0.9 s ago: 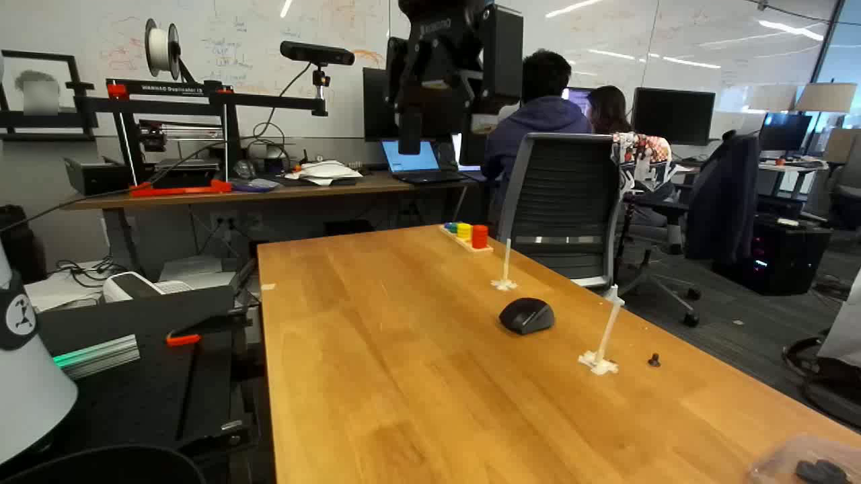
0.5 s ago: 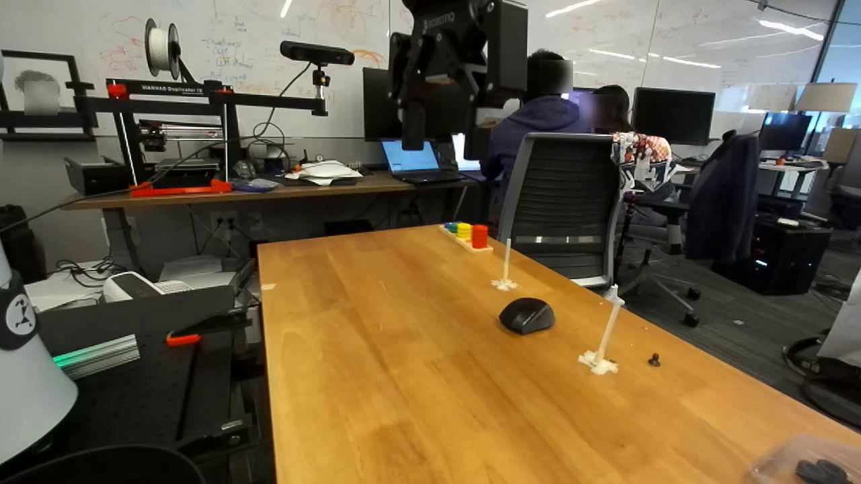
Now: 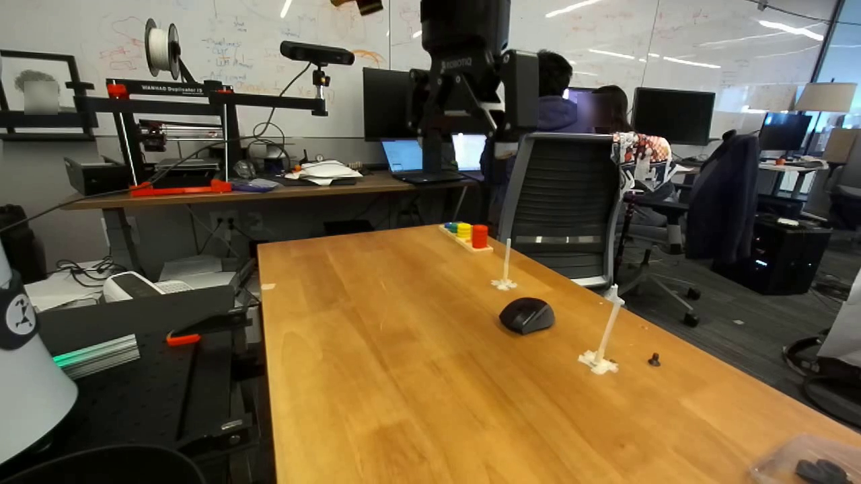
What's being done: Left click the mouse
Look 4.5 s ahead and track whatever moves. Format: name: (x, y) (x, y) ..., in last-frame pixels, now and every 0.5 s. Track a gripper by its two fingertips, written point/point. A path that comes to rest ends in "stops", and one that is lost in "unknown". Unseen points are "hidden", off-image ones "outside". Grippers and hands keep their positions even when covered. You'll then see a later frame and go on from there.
black robot gripper: (432, 171)/(494, 183) (472, 224)/(515, 236) (507, 281)/(519, 286) (521, 307)/(524, 310) (530, 307)/(534, 309) (535, 301)/(539, 302) (525, 256)/(529, 257) (498, 196)/(504, 199) (481, 168)/(502, 172) (466, 147)/(506, 153)

